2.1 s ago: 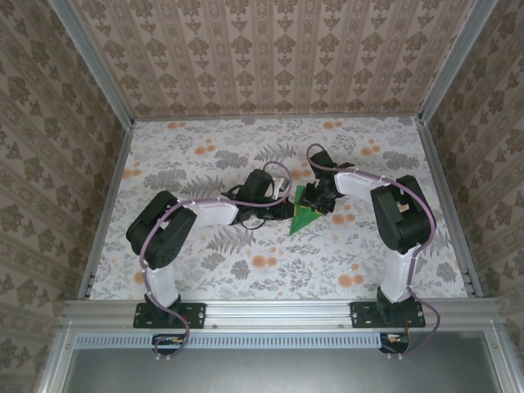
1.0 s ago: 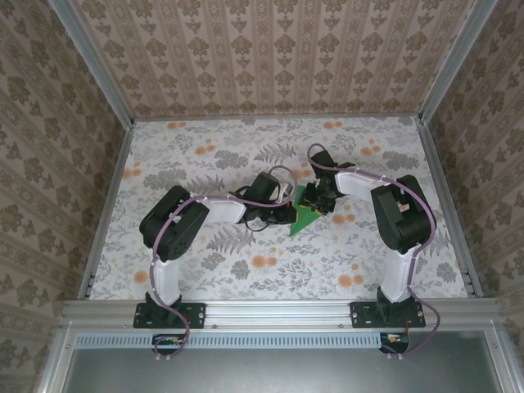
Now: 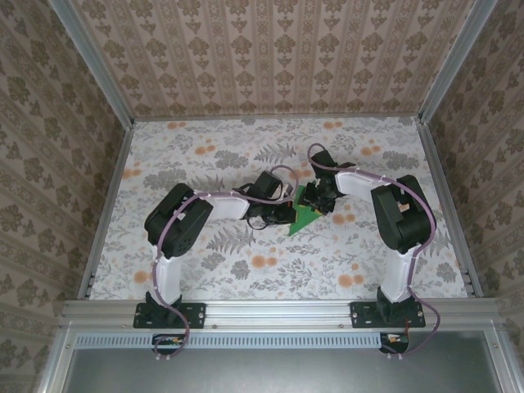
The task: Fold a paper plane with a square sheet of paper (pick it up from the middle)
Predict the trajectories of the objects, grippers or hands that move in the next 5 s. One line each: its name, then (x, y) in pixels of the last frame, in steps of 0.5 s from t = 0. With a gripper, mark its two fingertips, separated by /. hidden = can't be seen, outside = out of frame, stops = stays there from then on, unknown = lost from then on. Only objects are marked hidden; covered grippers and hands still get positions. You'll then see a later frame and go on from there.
robot's right gripper: (302, 209)/(314, 214) (305, 205)/(317, 211) (302, 207)/(303, 207) (300, 214)/(300, 214) (313, 204)/(313, 204) (302, 201)/(303, 201) (291, 215)/(291, 215) (309, 202)/(310, 202) (308, 189)/(309, 190) (300, 206)/(300, 206) (316, 195)/(316, 195)

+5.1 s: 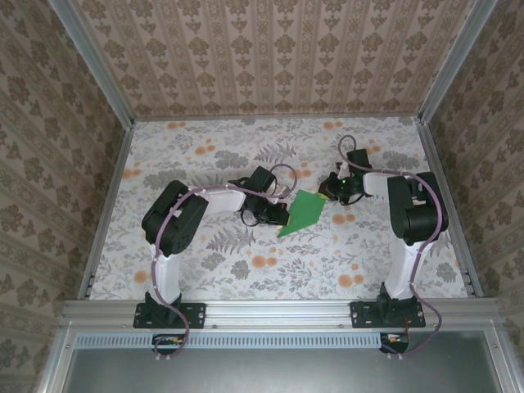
robot's left gripper: (286, 225)/(286, 225) (286, 224)/(286, 224) (286, 224)/(286, 224) (287, 216)/(290, 216) (288, 228)/(289, 227) (283, 230)/(285, 230) (283, 230)/(284, 229) (281, 233)/(282, 233) (278, 232)/(279, 232) (277, 233)/(278, 233) (275, 235)/(275, 234)
robot's right gripper: (319, 193)/(319, 193) (310, 192)/(311, 193) (295, 212)/(295, 213) stops

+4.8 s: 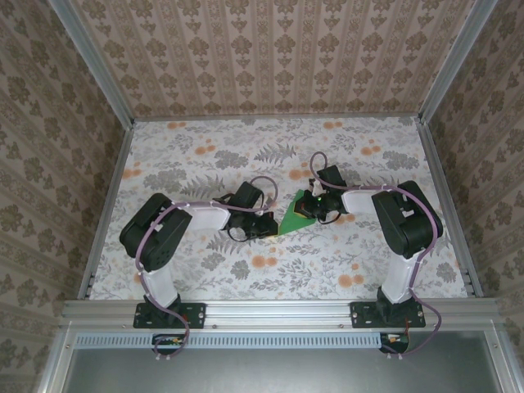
green folded paper: (300, 212) (300, 212) (300, 212) (300, 212) (300, 212) (300, 212) (301, 213) (301, 214) (299, 215) (298, 216) (291, 200)
robot's left gripper: (276, 234)/(276, 234) (282, 224)/(282, 224) (280, 229)/(280, 229) (280, 229)/(280, 229) (280, 229)/(280, 229) (280, 230)/(280, 230) (280, 231)/(280, 231) (276, 226)/(282, 225) (243, 188)/(264, 181) (229, 193)/(250, 183) (236, 200)/(253, 189)
robot's right gripper: (295, 212)/(295, 212) (295, 212)/(295, 212) (295, 212)/(295, 212) (290, 212)/(290, 212) (286, 223)/(286, 223) (303, 210)/(303, 211) (323, 194)/(323, 195) (320, 194)/(325, 199) (303, 204)/(310, 212) (296, 207)/(301, 212) (292, 204)/(292, 204)

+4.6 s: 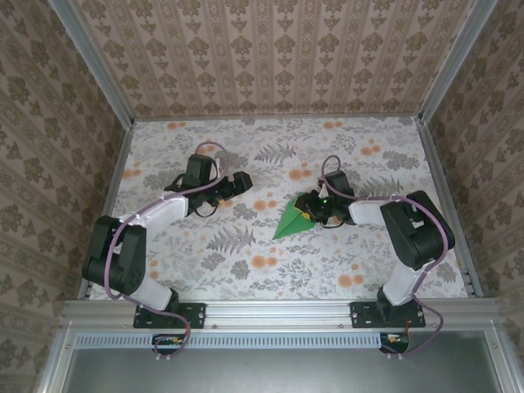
green folded paper: (298, 216) (289, 196) (280, 177) (276, 171) (276, 174) (275, 173) (274, 177) (269, 185) (256, 192) (244, 199) (237, 205)
robot's left gripper: (229, 194)/(249, 184) (240, 200)/(255, 188) (263, 185)/(269, 172) (270, 180)/(270, 170) (271, 187)/(275, 175) (266, 191)/(272, 179) (268, 186)/(270, 182) (253, 188)/(254, 187) (229, 197)/(233, 198) (231, 193)/(259, 194) (182, 203)/(208, 192)
robot's right gripper: (294, 207)/(299, 212) (289, 196)/(289, 197) (276, 164)/(276, 164) (275, 166)/(275, 166) (275, 168)/(275, 168) (274, 166)/(275, 166) (273, 170)/(274, 171) (291, 168)/(298, 178) (304, 178)/(318, 187) (297, 193)/(309, 199) (232, 214)/(239, 214)

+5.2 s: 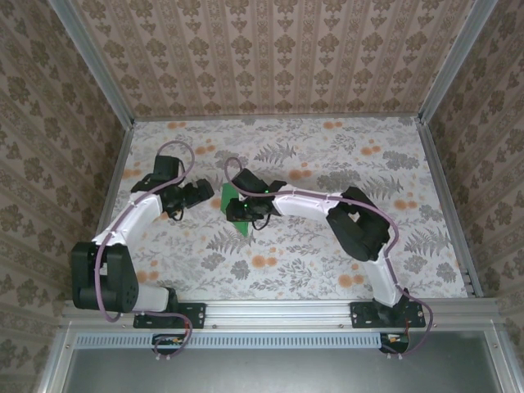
green folded paper: (237, 206) (245, 210) (260, 210) (263, 212) (262, 208) (263, 206) stops
robot's left gripper: (183, 207)/(208, 194) (190, 205)/(213, 192) (203, 205)/(225, 194) (223, 214)/(241, 202) (240, 219)/(251, 210) (245, 218)/(252, 211) (253, 215)/(258, 209) (258, 209)/(262, 205) (264, 212)/(264, 212) stops
robot's right gripper: (230, 217)/(237, 217) (251, 226)/(258, 223) (261, 216)/(272, 213) (264, 223)/(274, 224) (267, 217)/(274, 220) (271, 214)/(277, 218) (272, 213)/(278, 218) (274, 211)/(280, 216) (275, 209)/(285, 213) (272, 215)/(287, 209) (269, 225)/(280, 215)

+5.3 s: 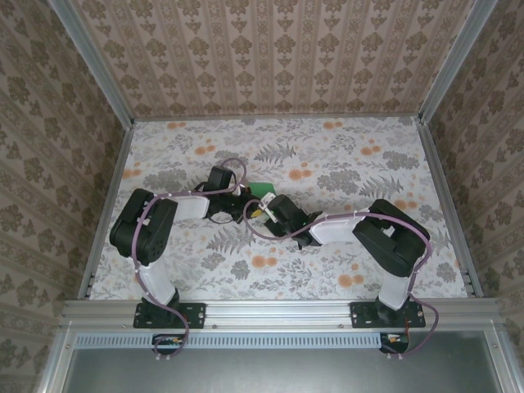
green folded paper: (265, 204) (263, 204) (260, 204) (258, 204) (257, 207) (257, 211) stops
robot's left gripper: (264, 210)/(264, 210) (263, 210)/(264, 209) (232, 198)/(239, 187) (227, 207)/(235, 196) (246, 207)/(253, 198) (250, 208)/(256, 200) (253, 210)/(259, 203) (254, 212)/(260, 205) stops
robot's right gripper: (270, 221)/(279, 213) (271, 216)/(274, 212) (270, 215)/(271, 215) (266, 214)/(267, 213) (263, 217)/(263, 217) (262, 219)/(262, 219) (260, 219)/(260, 219) (261, 222)/(261, 222) (259, 222)/(262, 223) (264, 224)/(267, 224) (266, 225)/(267, 226)

